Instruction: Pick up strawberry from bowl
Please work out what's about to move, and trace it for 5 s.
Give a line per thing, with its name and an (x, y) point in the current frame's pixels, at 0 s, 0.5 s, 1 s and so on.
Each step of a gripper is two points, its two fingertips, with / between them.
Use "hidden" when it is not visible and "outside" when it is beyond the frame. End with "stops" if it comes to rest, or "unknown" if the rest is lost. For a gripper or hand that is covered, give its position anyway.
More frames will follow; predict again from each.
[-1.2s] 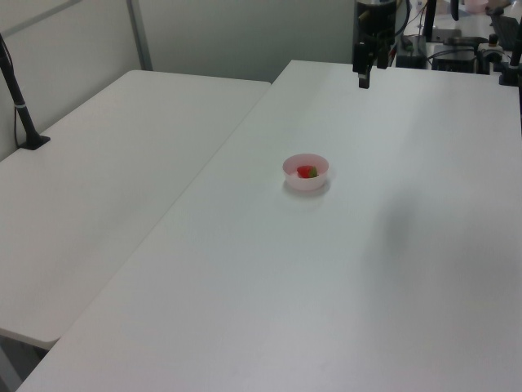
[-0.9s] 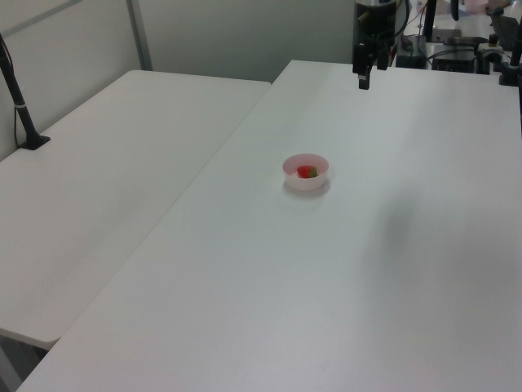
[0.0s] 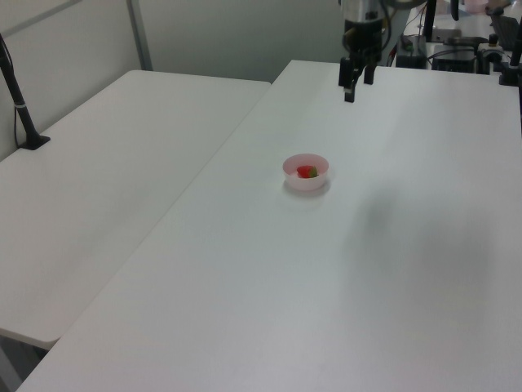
red strawberry: (307, 171) (307, 171) (307, 171) (307, 171) (307, 171) (307, 163) (311, 146) (330, 135) (343, 133) stops
gripper: (367, 86)/(349, 102) (336, 119)/(316, 133) (322, 139)/(301, 151) (315, 155)/(297, 163) (318, 169)/(301, 178) (310, 173)/(299, 178) (317, 145)/(306, 152) (340, 133)/(334, 141) (350, 130)/(344, 139) (353, 105)/(340, 122) (369, 75)/(352, 93)

